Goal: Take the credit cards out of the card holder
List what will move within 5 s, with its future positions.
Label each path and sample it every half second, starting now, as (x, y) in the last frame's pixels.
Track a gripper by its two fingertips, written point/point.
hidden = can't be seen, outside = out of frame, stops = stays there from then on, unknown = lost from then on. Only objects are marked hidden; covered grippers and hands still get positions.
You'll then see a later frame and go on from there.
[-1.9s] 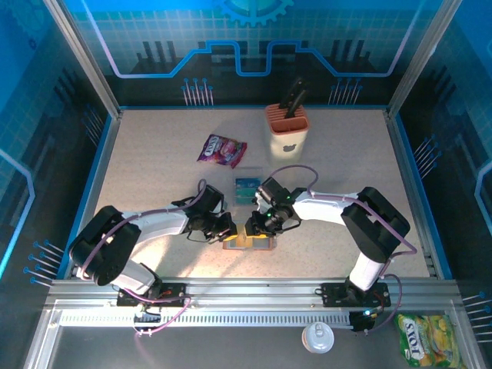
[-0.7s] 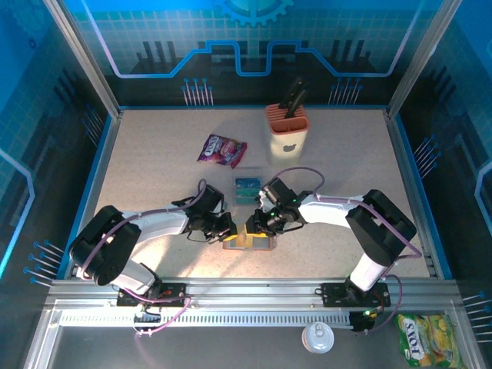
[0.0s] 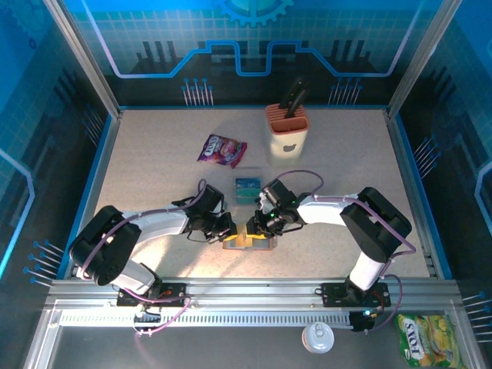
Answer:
yellow credit card: (244, 235) (247, 234) (249, 226) (252, 206) (255, 186) (253, 171) (248, 169) (248, 173) stops
robot's left gripper: (235, 236)/(236, 235) (235, 236)/(236, 235) (235, 236)/(236, 235) (234, 232)/(236, 231) (231, 229)/(234, 227) (227, 227)/(230, 226) (225, 229)/(228, 228) stops
robot's right gripper: (247, 234)/(252, 236) (249, 234)/(250, 235) (256, 234)/(256, 234) (262, 219)/(262, 219) (267, 198)/(267, 198) (255, 167)/(255, 167) (253, 171)/(253, 171) (252, 174)/(252, 173) (252, 173)/(252, 169) (248, 164)/(249, 159) (241, 165)/(241, 161)

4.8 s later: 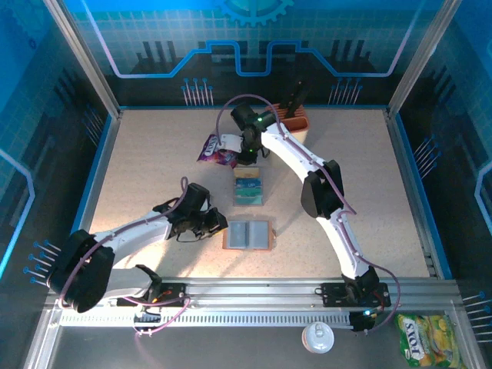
robot's left gripper: (224, 228)/(226, 227) (223, 230)/(225, 228) (222, 230)/(225, 228) (224, 232)/(226, 231) (225, 235)/(227, 234) (224, 237)/(225, 236) (224, 238)/(225, 237) (223, 239)/(225, 238) (223, 239)/(225, 238) (223, 233)/(225, 232) (229, 234)/(234, 231)
robot's right gripper: (241, 162)/(242, 158) (241, 167)/(242, 163) (240, 166)/(241, 161) (236, 182)/(240, 178) (243, 210)/(246, 210) (236, 229)/(241, 229) (234, 236)/(242, 236) (235, 238)/(242, 239) (241, 239)/(249, 239) stops

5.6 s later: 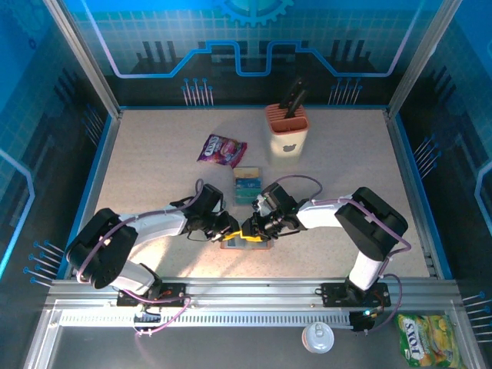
robot's left gripper: (235, 235)/(239, 232) (241, 227)/(245, 225) (252, 229)/(255, 228) (260, 227)/(262, 226) (261, 226)/(265, 224) (256, 225)/(264, 221) (234, 221)/(239, 218) (228, 232)/(232, 230) stops
robot's right gripper: (242, 236)/(247, 238) (247, 228)/(254, 230) (258, 219)/(265, 220) (262, 217)/(268, 219) (262, 217)/(269, 219) (259, 217)/(266, 218) (249, 215)/(256, 217) (244, 215)/(251, 216) (244, 218)/(251, 219) (242, 223)/(249, 224) (239, 226)/(246, 228)

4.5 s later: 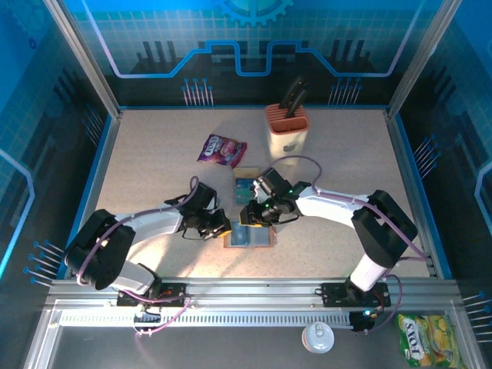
robot's right gripper: (242, 223)/(249, 224) (239, 226)/(246, 228) (240, 230)/(247, 232) (238, 231)/(244, 233) (241, 232)/(248, 234) (242, 233)/(249, 234) (243, 231)/(250, 231) (247, 234)/(254, 235) stops

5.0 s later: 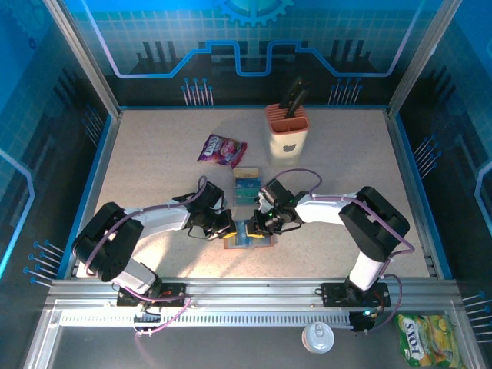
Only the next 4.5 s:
blue credit card: (243, 233) (244, 231) (249, 227) (252, 214) (251, 196) (249, 178) (248, 178) (248, 182) stops
robot's left gripper: (235, 233)/(235, 233) (234, 233)/(234, 233) (233, 233)/(233, 233) (231, 231)/(233, 230) (227, 223)/(230, 221) (220, 220)/(224, 218) (219, 219)/(224, 216) (219, 221)/(225, 217) (220, 221)/(225, 218) (223, 226)/(227, 224)
robot's right gripper: (248, 234)/(251, 234) (249, 232)/(250, 232) (256, 230)/(256, 230) (258, 215)/(258, 214) (256, 198)/(256, 197) (253, 177)/(253, 176) (257, 174)/(257, 174) (255, 181)/(255, 178) (253, 180)/(254, 176) (241, 191)/(244, 188)

